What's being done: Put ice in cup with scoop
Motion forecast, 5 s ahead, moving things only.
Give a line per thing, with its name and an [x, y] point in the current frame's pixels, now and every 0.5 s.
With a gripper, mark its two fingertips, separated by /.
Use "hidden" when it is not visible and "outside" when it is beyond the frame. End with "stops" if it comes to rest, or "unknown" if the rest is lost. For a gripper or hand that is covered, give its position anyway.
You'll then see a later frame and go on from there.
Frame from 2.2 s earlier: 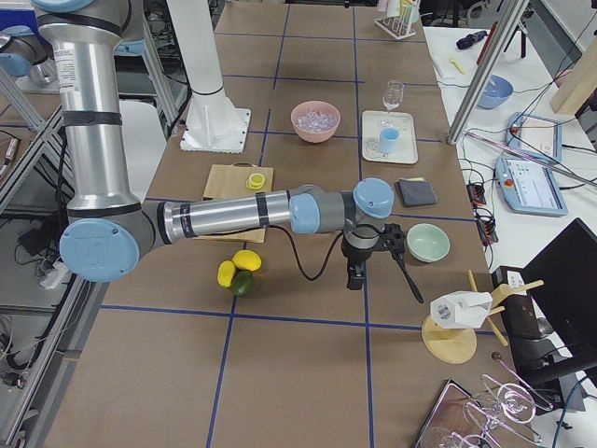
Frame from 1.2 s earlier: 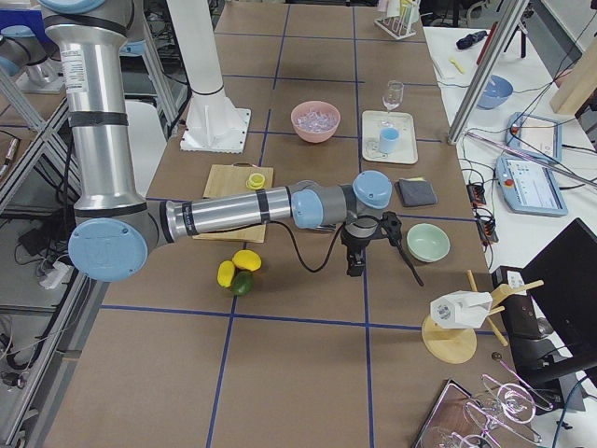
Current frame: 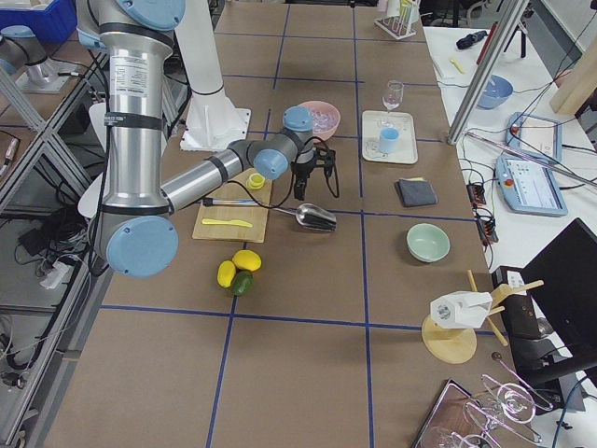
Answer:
metal scoop: [310, 217] [310, 217] [310, 217] [310, 217] [310, 217] [313, 209] [317, 194] [318, 170] [320, 146] [319, 128] [315, 116]
robot's left gripper: [358, 0]/[352, 9] [360, 0]/[354, 8] [361, 0]/[354, 8] [361, 0]/[354, 8] outside/[355, 8] outside/[355, 8] [362, 2]/[354, 10] [355, 34]/[344, 39] [339, 74]/[324, 76] [326, 95]/[308, 96] [331, 98]/[313, 103]
robot's right gripper: [306, 178]/[301, 199] [288, 180]/[280, 198] [283, 193]/[275, 211] [283, 200]/[276, 217] [284, 206]/[279, 219] [285, 211]/[283, 215] [290, 195]/[289, 199] [300, 171]/[301, 175] [299, 147]/[300, 151] [293, 133]/[295, 137] [289, 118]/[291, 122]

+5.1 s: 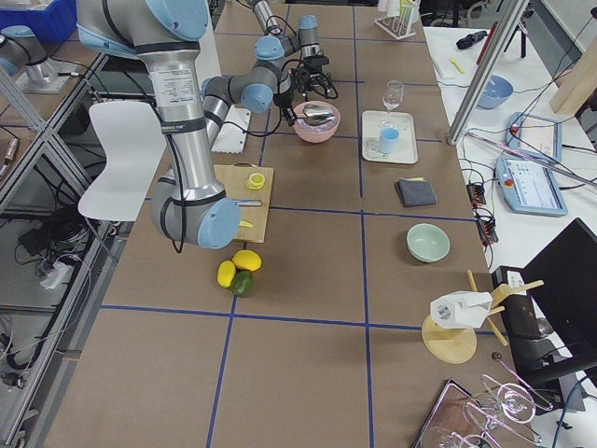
robot's left gripper: [333, 97]/[315, 103] [330, 100]/[312, 105] [319, 109]/[300, 112] [322, 110]/[302, 113] [329, 106]/[310, 110] [330, 107]/[311, 110] [328, 108]/[309, 111] [325, 109]/[306, 111] stops
robot's right gripper: [289, 117]/[291, 121] [284, 118]/[286, 122] [283, 118]/[286, 122] [281, 119]/[284, 123] [281, 119]/[284, 123] [282, 119]/[286, 122] [286, 116]/[291, 118] [293, 112]/[298, 113] [296, 110]/[301, 111] stops

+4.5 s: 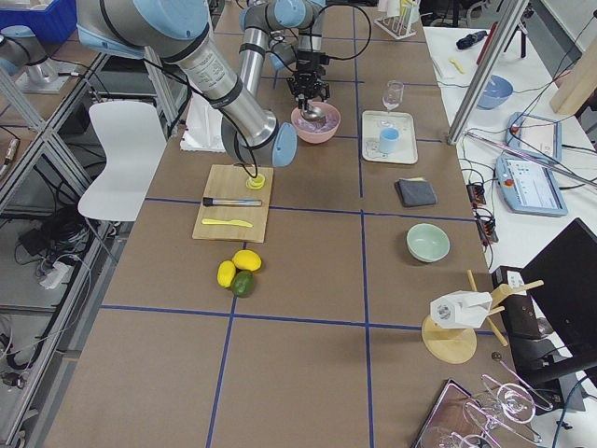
metal scoop: [311, 113] [311, 115] [311, 116] [312, 118] [312, 120] [314, 121] [315, 122] stops
robot's right gripper: [300, 110]/[305, 111] [298, 112]/[303, 113] [296, 116]/[301, 116] [298, 120]/[303, 120] [298, 126]/[303, 127] [298, 132]/[303, 133] [298, 137]/[303, 138] stops

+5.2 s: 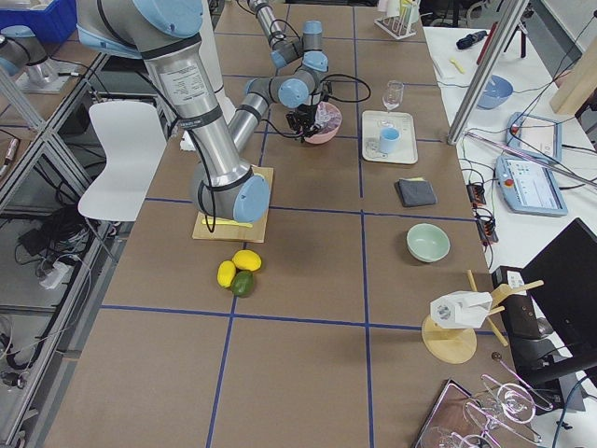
metal scoop: [319, 121] [319, 118] [320, 116] [340, 119] [360, 121] [374, 125] [375, 129] [375, 131] [376, 129] [376, 134] [376, 141]
robot's right gripper: [297, 140]/[302, 142] [298, 140]/[302, 142] [299, 134]/[304, 136] [315, 133]/[319, 136] [339, 132]/[342, 135] [351, 135]/[354, 139] [353, 136]/[357, 140] [354, 139]/[358, 142] [356, 135]/[360, 138] stops

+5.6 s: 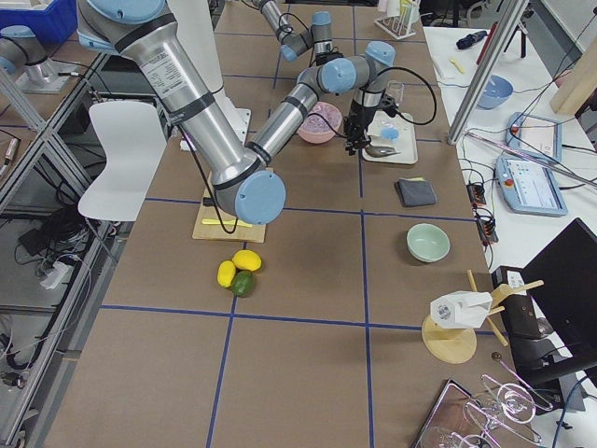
metal scoop: [376, 150] [363, 183] [351, 214] [338, 216] [335, 219] [334, 220] [334, 220] [334, 220] [334, 220] [334, 220] hidden
robot's left gripper: [339, 94]/[322, 97] [345, 75]/[333, 79] [344, 50]/[335, 57] [341, 37]/[334, 44] [340, 31]/[333, 38] [340, 29]/[334, 37] [341, 27]/[335, 35] [341, 26]/[335, 34] [347, 10]/[343, 18] outside outside
robot's right gripper: [346, 154]/[349, 158] [335, 189]/[336, 193] [316, 215]/[317, 219] [304, 217]/[304, 222] [301, 221]/[301, 225] [301, 221]/[301, 225] [301, 221]/[301, 225] [301, 215]/[301, 229] [309, 211]/[308, 231] [329, 224]/[328, 246] [341, 255]/[343, 282]

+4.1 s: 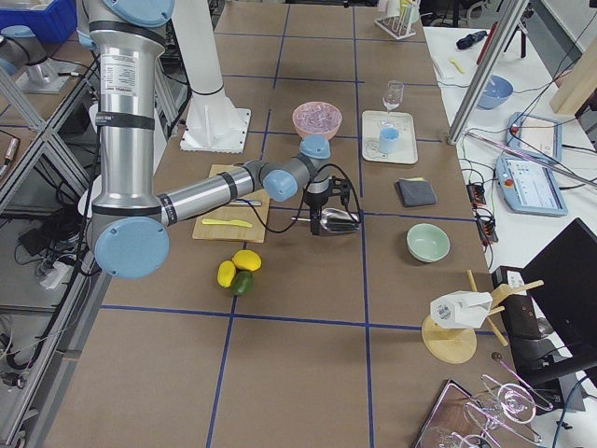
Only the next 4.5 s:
robot's left gripper: [349, 3]/[345, 11] outside outside outside outside outside/[332, 2] stops
robot's right gripper: [315, 213]/[314, 233] [333, 231]/[333, 254] [340, 261]/[343, 289] [336, 270]/[342, 300] [332, 269]/[340, 298] [327, 261]/[334, 290] [327, 261]/[333, 291] [326, 260]/[332, 289] [321, 263]/[327, 293] [320, 265]/[324, 295]

